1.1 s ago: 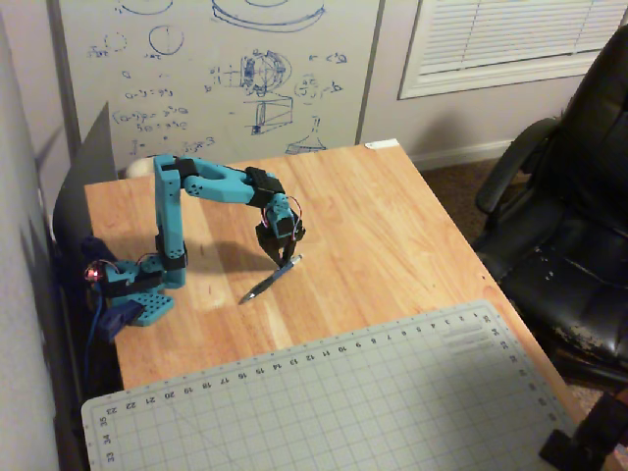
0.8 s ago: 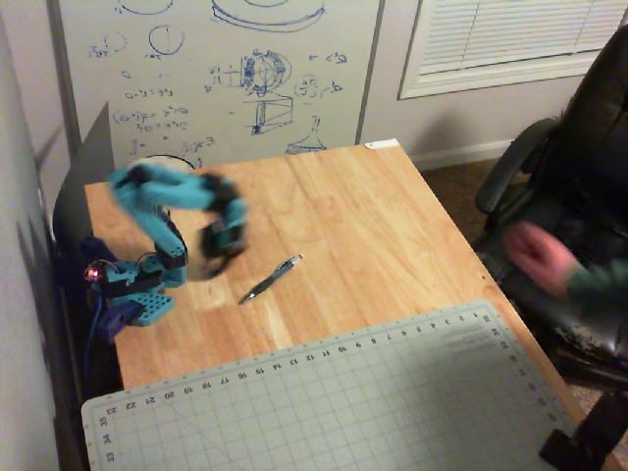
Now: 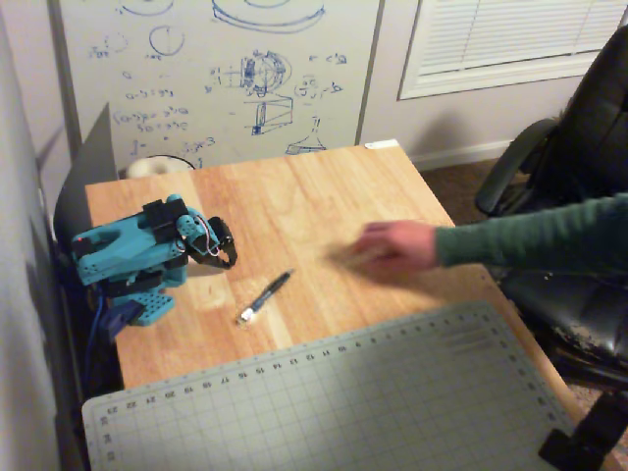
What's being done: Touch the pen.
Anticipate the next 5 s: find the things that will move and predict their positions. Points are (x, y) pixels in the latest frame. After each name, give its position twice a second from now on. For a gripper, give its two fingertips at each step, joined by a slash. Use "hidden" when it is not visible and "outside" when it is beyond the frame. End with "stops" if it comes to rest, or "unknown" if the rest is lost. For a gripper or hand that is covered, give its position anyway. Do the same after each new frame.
black and silver pen: (265, 297) (321, 265) (330, 263) stops
robot gripper: (229, 268)/(233, 266) (229, 268)/(233, 266) (229, 268)/(233, 266) (229, 268)/(233, 266) (229, 268)/(233, 266) (244, 256)/(248, 254) (270, 237)/(275, 235) (313, 251)/(319, 248) (332, 267)/(337, 264) stops

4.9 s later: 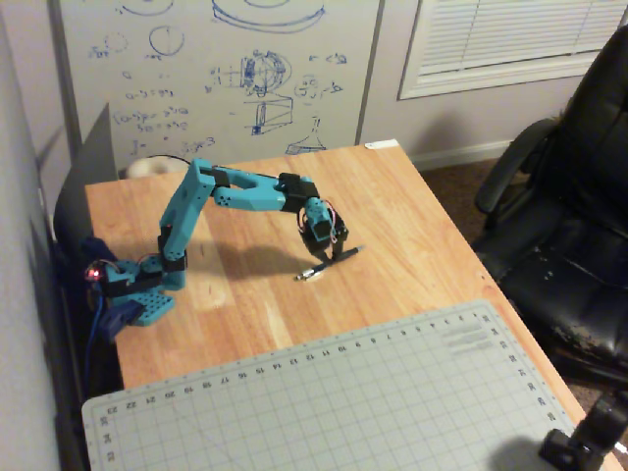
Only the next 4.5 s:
robot gripper: (331, 265)/(336, 262) (325, 271)/(330, 268) (321, 264)/(326, 262) (318, 258)/(322, 256) (316, 254)/(320, 252) (317, 256)/(321, 255) (317, 257)/(321, 255) (316, 257)/(320, 255) (312, 261)/(316, 259) (312, 261)/(316, 259)

